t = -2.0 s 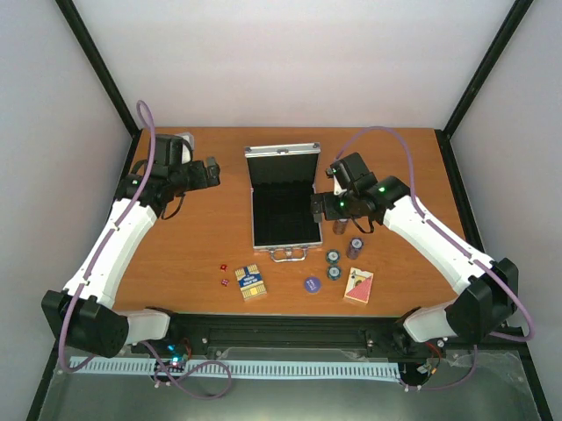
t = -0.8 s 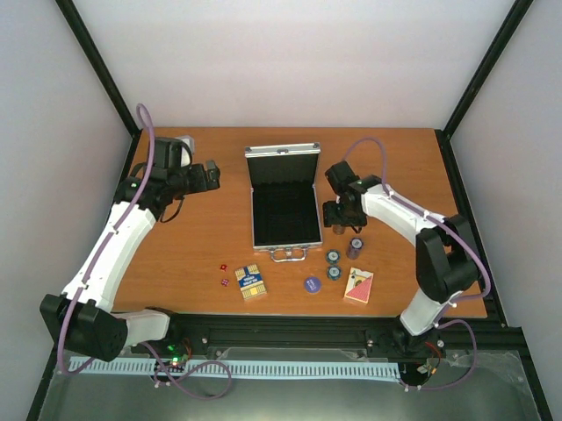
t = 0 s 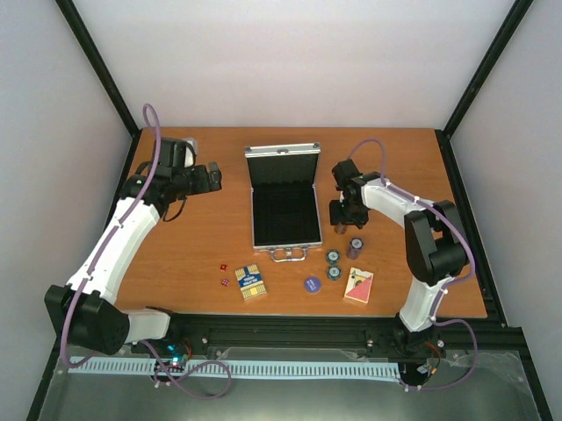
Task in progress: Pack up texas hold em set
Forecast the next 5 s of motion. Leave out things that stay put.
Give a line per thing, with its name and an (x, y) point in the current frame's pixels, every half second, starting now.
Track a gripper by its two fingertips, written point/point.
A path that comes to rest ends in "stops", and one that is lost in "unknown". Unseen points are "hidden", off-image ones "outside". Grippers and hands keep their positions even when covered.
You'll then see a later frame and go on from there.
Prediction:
brown poker chip stack: (341, 225) (342, 224) (340, 215) (320, 217) (306, 210) (302, 210) (302, 211) (305, 210) stops
robot's left gripper: (189, 180)/(221, 175) (191, 182)/(223, 176) (191, 186)/(223, 180) (193, 198)/(224, 193) (201, 202)/(231, 197) stops
robot's right gripper: (334, 222)/(351, 222) (336, 222)/(348, 222) (334, 212)/(346, 211) (315, 208)/(327, 205) (305, 200)/(316, 196) (300, 200)/(311, 197) (297, 203)/(313, 199) (290, 206)/(319, 198) (296, 216)/(326, 206) (304, 230)/(332, 221) (305, 227)/(334, 219)

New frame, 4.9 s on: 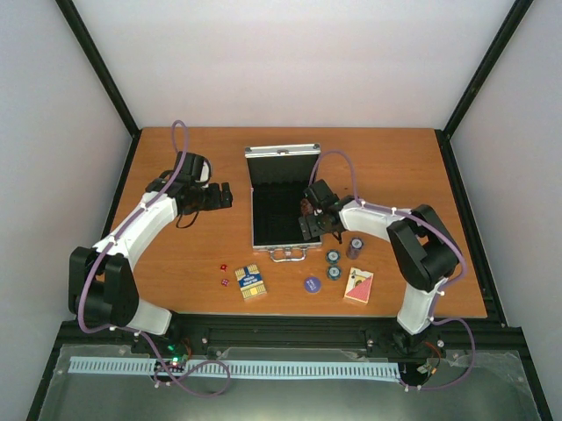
purple poker chip stack: (355, 248) (355, 248) (355, 248) (355, 248) (355, 248) (355, 248) (355, 247) (355, 244) (355, 241) (348, 237) (335, 231)
robot's left gripper: (204, 203)/(233, 198) (202, 203)/(232, 198) (202, 203)/(232, 199) (202, 204)/(232, 199) (204, 207)/(233, 203) (214, 208)/(241, 203) (231, 207)/(255, 202) (234, 209)/(257, 204) (235, 209)/(258, 205) (237, 206)/(259, 201) (234, 201)/(257, 197)
robot's right gripper: (306, 229)/(334, 221) (304, 223)/(333, 216) (303, 224)/(332, 216) (320, 217)/(352, 211) (344, 237)/(375, 235) (343, 248)/(372, 246) (343, 247)/(368, 247) (346, 247)/(362, 247) (349, 246)/(362, 246) (346, 223)/(360, 223) (319, 219)/(331, 219)

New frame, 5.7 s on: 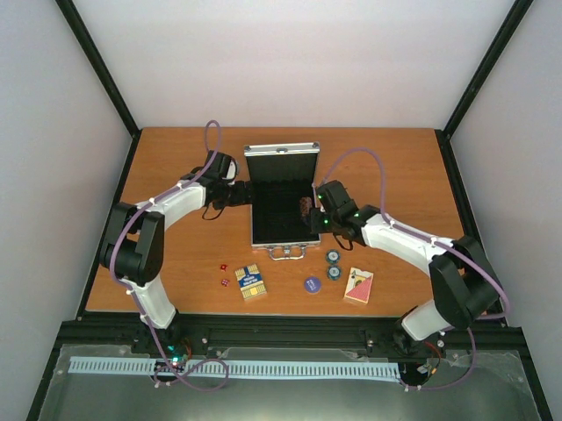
aluminum poker case: (284, 197) (284, 197) (281, 192) (277, 186) stops
brown poker chip stack: (306, 209) (306, 209) (303, 203) (299, 197) (299, 197) (299, 197) (298, 195) stops
purple poker chip stack: (317, 224) (312, 229) (306, 230) (300, 227) (301, 228) (301, 228) (297, 223) (298, 217) (300, 213) stops
robot's left gripper: (234, 200)/(257, 197) (234, 204)/(257, 200) (234, 205)/(257, 201) (235, 207)/(257, 203) (240, 208)/(255, 205) (246, 209)/(250, 208) (248, 208)/(250, 208) (247, 207)/(249, 207) (247, 207)/(249, 207) (247, 207)/(249, 207) (239, 209)/(262, 205)
robot's right gripper: (308, 218)/(321, 218) (306, 227)/(318, 226) (299, 222)/(311, 221) (297, 221)/(309, 220) (298, 221)/(310, 220) (297, 220)/(310, 219) (296, 215)/(308, 215) (284, 217)/(308, 217) (295, 216)/(325, 215) (312, 213)/(342, 215) (314, 216)/(344, 216)

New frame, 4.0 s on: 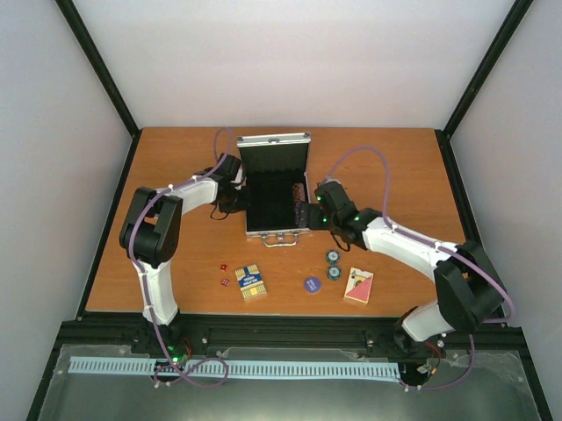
green poker chip stack: (333, 257) (333, 257) (333, 257) (333, 257) (333, 257) (333, 257) (333, 257) (334, 256) (331, 251) (325, 237) (314, 220)
robot's left gripper: (247, 207)/(249, 207) (247, 207)/(250, 207) (238, 209)/(263, 205) (233, 196)/(260, 193) (228, 202)/(255, 199) (227, 200)/(254, 198) (226, 201)/(254, 199) (225, 202)/(253, 200) (225, 204)/(253, 201) (224, 204)/(252, 202) (229, 210)/(255, 209)
robot's right gripper: (299, 212)/(330, 213) (312, 213)/(341, 215) (316, 217)/(346, 217) (327, 242)/(356, 238) (324, 257)/(348, 252) (322, 256)/(343, 251) (324, 259)/(343, 255) (327, 258)/(339, 255) (324, 253)/(337, 251) (320, 246)/(333, 244) (308, 218)/(321, 218)

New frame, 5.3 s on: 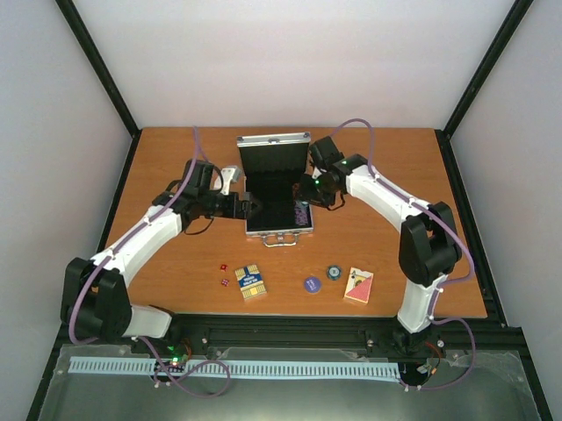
green poker chip stack: (302, 203) (287, 190) (285, 191) (284, 186) (283, 181) (282, 176) (281, 172) (280, 170) (279, 174) (277, 181) (269, 188)
robot's left gripper: (241, 205)/(263, 207) (267, 203)/(288, 211) (264, 193)/(287, 195) (266, 188)/(287, 188) (267, 183)/(288, 183) (269, 174)/(288, 173) (271, 170)/(286, 168) (281, 166)/(284, 165) (285, 170)/(288, 170) (289, 176)/(292, 177) (271, 194)/(274, 196)
robot's right gripper: (296, 198)/(308, 202) (282, 184)/(293, 191) (278, 187)/(288, 195) (277, 182)/(286, 191) (273, 170)/(282, 179) (271, 166)/(280, 176) (272, 163)/(280, 173) (273, 160)/(281, 171) (273, 162)/(282, 175) (269, 166)/(290, 188) (312, 182)/(336, 203)

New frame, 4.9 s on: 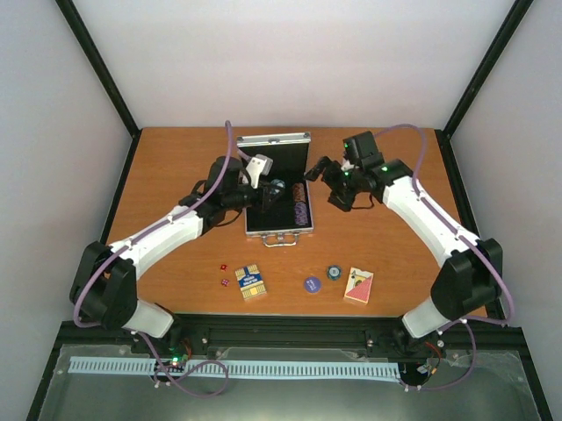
green poker chip stack: (277, 187) (254, 193) (252, 197) (250, 202) (248, 200) (247, 198) stops
robot's left gripper: (279, 188)/(282, 190) (255, 196)/(259, 198) (250, 202)/(253, 204) (256, 201)/(258, 205) (252, 198)/(254, 201) (251, 194)/(252, 198) (252, 198)/(253, 202) (252, 194)/(254, 203) (248, 186)/(253, 200) (245, 181)/(252, 199) (243, 176)/(252, 199)
robot's right gripper: (305, 176)/(328, 199) (330, 190)/(361, 203) (335, 198)/(367, 209) (339, 199)/(371, 211) (341, 201)/(372, 213) (342, 202)/(373, 215) (343, 205)/(373, 218) stops

